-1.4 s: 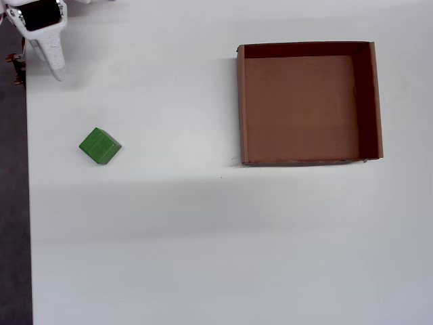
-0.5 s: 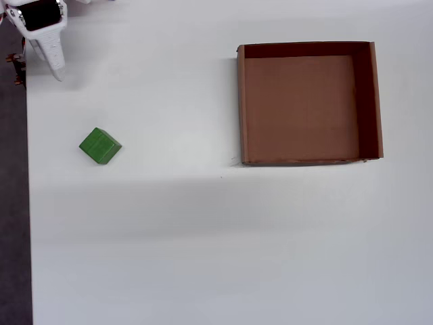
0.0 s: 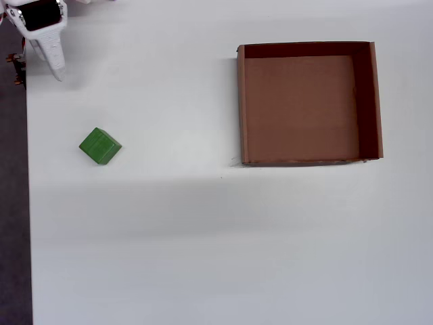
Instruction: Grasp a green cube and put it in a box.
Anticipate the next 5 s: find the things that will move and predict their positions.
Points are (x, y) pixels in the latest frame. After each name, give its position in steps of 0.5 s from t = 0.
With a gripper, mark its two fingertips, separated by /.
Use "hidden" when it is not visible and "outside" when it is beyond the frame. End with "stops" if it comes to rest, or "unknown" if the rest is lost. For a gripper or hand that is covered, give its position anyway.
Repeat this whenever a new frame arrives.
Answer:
white gripper: (61, 81)/(58, 77) (70, 80)/(59, 73) (79, 79)/(60, 69) (89, 79)/(62, 65) (85, 93)/(55, 78) (80, 116)/(50, 98) (79, 130)/(50, 111) (78, 144)/(50, 124) (84, 163)/(56, 141) (97, 162)/(70, 142) (102, 164)/(76, 143)

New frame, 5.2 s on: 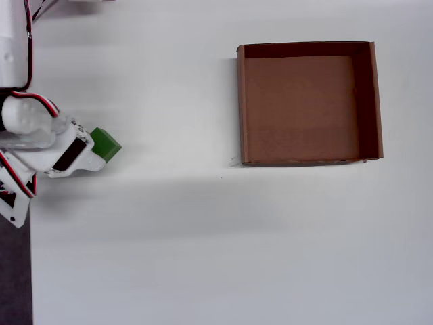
green cube: (100, 146) (103, 147) (106, 147) (110, 147) (120, 140) (130, 132) (153, 111) (197, 67) hidden hidden hidden
white gripper: (104, 165)/(78, 144) (109, 165)/(84, 144) (115, 166)/(90, 144) (121, 164)/(97, 143) (131, 154)/(106, 135) (141, 144)/(116, 127) (166, 118)/(139, 107) (212, 68)/(182, 66) (248, 65)/(216, 66) (265, 64)/(234, 67) (281, 63)/(252, 68)

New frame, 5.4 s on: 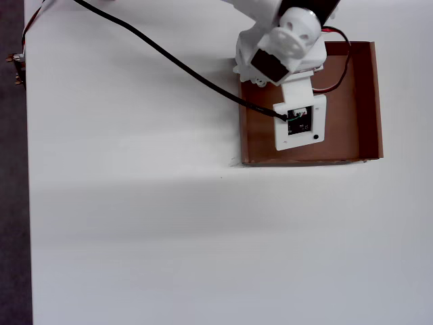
white gripper: (295, 62)/(266, 68) (290, 68)/(262, 74) (285, 73)/(257, 79) (286, 72)/(255, 78) (247, 78)/(212, 77) (165, 91)/(132, 82) (117, 86)/(97, 80) (68, 82)/(63, 78) (61, 81)/(58, 78) stops

